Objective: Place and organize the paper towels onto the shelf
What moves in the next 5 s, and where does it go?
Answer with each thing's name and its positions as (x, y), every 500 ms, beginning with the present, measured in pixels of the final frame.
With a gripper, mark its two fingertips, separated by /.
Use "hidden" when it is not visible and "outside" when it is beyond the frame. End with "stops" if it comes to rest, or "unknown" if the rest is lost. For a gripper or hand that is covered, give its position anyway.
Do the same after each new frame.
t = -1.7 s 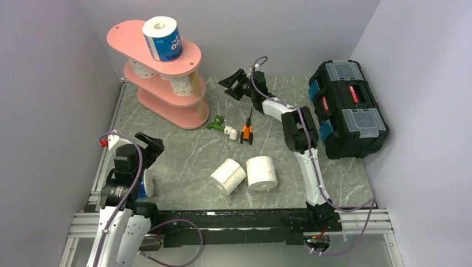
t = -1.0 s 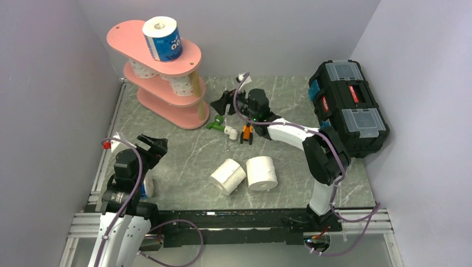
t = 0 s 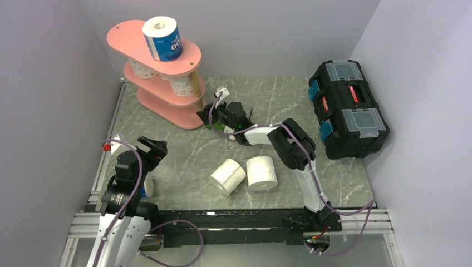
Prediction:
pink three-tier shelf: (162, 77) (162, 78) (162, 79) (163, 82) (164, 87) (165, 91) stops
blue-wrapped paper roll: (163, 39) (163, 40) (162, 41) (162, 45) (162, 52) (159, 57) (156, 61) stops
dotted white paper roll: (182, 82) (182, 84) (182, 85) (181, 89) (181, 96) (179, 102) (177, 106) stops
robot's left gripper: (151, 155)/(164, 142) (150, 156)/(164, 142) (150, 157)/(163, 144) (149, 158)/(163, 144) (147, 158)/(161, 144) (145, 162)/(159, 147) (144, 164)/(158, 149) (143, 164)/(156, 149) (146, 159)/(158, 144) stops
robot's right gripper: (196, 114)/(206, 107) (194, 112)/(201, 108) (193, 112)/(199, 109) (193, 123)/(199, 119) (191, 130)/(197, 127) (184, 138)/(191, 135) (180, 150)/(191, 142) (223, 110)/(226, 110) (216, 80)/(217, 80) (204, 65)/(204, 65) (193, 69)/(193, 69)

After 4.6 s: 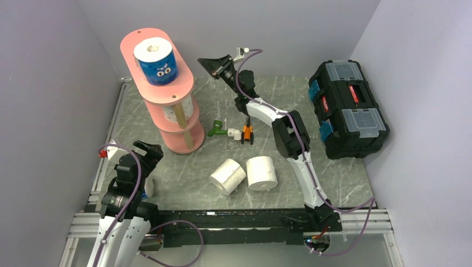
robot's left gripper: (145, 160)/(158, 145) (146, 161)/(159, 147) (146, 162)/(159, 147) (147, 162)/(159, 148) (146, 162)/(159, 148) (142, 145)/(156, 131) (143, 129)/(152, 120) (148, 124)/(157, 116) (151, 122)/(160, 114) stops
robot's right gripper: (199, 60)/(199, 60) (190, 70)/(190, 71) (184, 77)/(184, 77) (181, 82)/(181, 82) (178, 85)/(178, 85) (178, 87)/(178, 87) (181, 88)/(181, 89) (183, 82)/(183, 82) (179, 75)/(179, 75) (177, 80)/(177, 80) (175, 81)/(175, 81)

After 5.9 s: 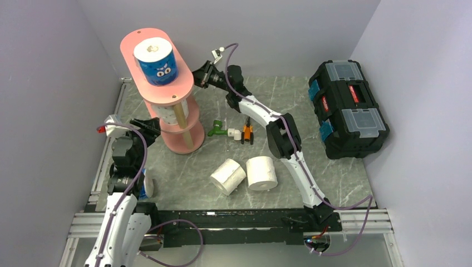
robot's left gripper: (147, 126)/(156, 118) (152, 125)/(161, 117) (156, 122)/(165, 114) (143, 127)/(155, 116) (101, 151)/(117, 129) (114, 158)/(131, 138) (143, 170)/(158, 153) (166, 169)/(178, 157) (171, 157)/(179, 150) (174, 154)/(186, 151) (176, 153)/(191, 151)
robot's right gripper: (183, 77)/(183, 78) (182, 81)/(182, 81) (180, 86)/(180, 86) (186, 86)/(186, 86) (218, 81)/(221, 83) (222, 125)/(231, 125) (244, 144)/(260, 145) (258, 152)/(276, 153) (253, 153)/(269, 152) stops

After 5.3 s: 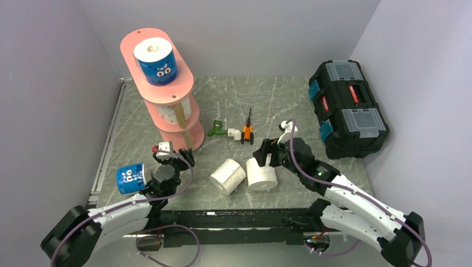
pink three-tier shelf: (165, 94) (166, 93) (167, 91) (172, 86) (176, 83) (180, 79) stops
blue-wrapped paper roll: (156, 61) (156, 61) (162, 59) (172, 54) (180, 48) (188, 43) (192, 40) stops
dotted white paper roll: (173, 106) (174, 106) (178, 103) (186, 98) (195, 93) (203, 87) (207, 83) stops
dotted white paper roll: hidden hidden hidden (169, 85) (174, 82) (179, 79) stops
green and white nozzle: (224, 131) (224, 131) (226, 130) (232, 128) (235, 128) (238, 127) stops
robot's left gripper: (174, 150)/(190, 148) (184, 141)/(200, 140) (191, 135)/(205, 135) (202, 128)/(216, 127) (213, 120)/(227, 121) (219, 115)/(233, 116) (223, 110)/(237, 111) (218, 114)/(238, 117) (156, 157)/(176, 144) (117, 175)/(135, 156) (111, 188)/(125, 167)
robot's right gripper: (254, 153)/(270, 150) (254, 153)/(271, 149) (255, 153)/(271, 150) (258, 154)/(274, 151) (259, 155)/(275, 152) (260, 156)/(277, 153) (261, 156)/(278, 153) (261, 155)/(278, 152) (252, 156)/(268, 152) (246, 160)/(260, 155) (246, 161)/(260, 156)

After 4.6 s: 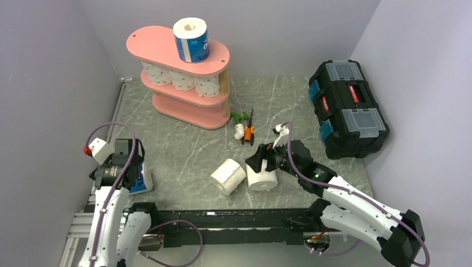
blue-wrapped paper roll: (136, 179) (136, 179) (139, 179) (157, 181) (168, 180) (178, 182) (182, 183) stops
robot's left gripper: (113, 183)/(130, 163) (114, 187)/(126, 165) (117, 185)/(124, 163) (137, 182)/(145, 161) (151, 172)/(162, 154) (170, 165)/(184, 150) (152, 153)/(167, 137) (150, 177)/(165, 161) (154, 183)/(168, 166) stops
robot's right gripper: (246, 160)/(260, 155) (246, 161)/(260, 155) (247, 162)/(262, 157) (246, 163)/(261, 158) (231, 161)/(245, 155) (220, 166)/(233, 159) (207, 163)/(218, 155) (192, 168)/(201, 160) (188, 174)/(193, 168) (188, 182)/(193, 176) (187, 181)/(190, 179)

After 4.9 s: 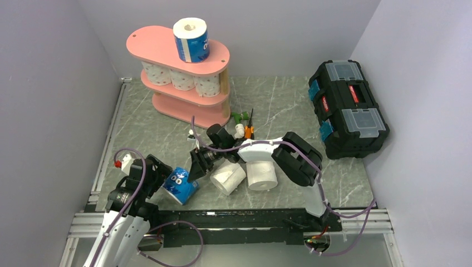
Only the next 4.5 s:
blue-wrapped paper roll: (181, 186) (179, 187) (178, 189) (178, 190) (178, 191) (194, 166) (202, 158) (206, 155) stops
robot's left gripper: (156, 184)/(170, 168) (156, 185)/(170, 168) (157, 185)/(170, 169) (157, 185)/(171, 169) (157, 185)/(171, 169) (152, 176)/(165, 159) (153, 177)/(166, 160) (154, 179)/(168, 162) (157, 176)/(171, 160) (167, 161)/(182, 149)
robot's right gripper: (188, 182)/(191, 179) (187, 181)/(189, 179) (184, 182)/(187, 180) (180, 185)/(184, 184) (181, 188)/(184, 187) (197, 167)/(202, 163) (201, 158)/(207, 151) (198, 164)/(207, 151) (199, 158)/(216, 141) (267, 145)/(290, 147)

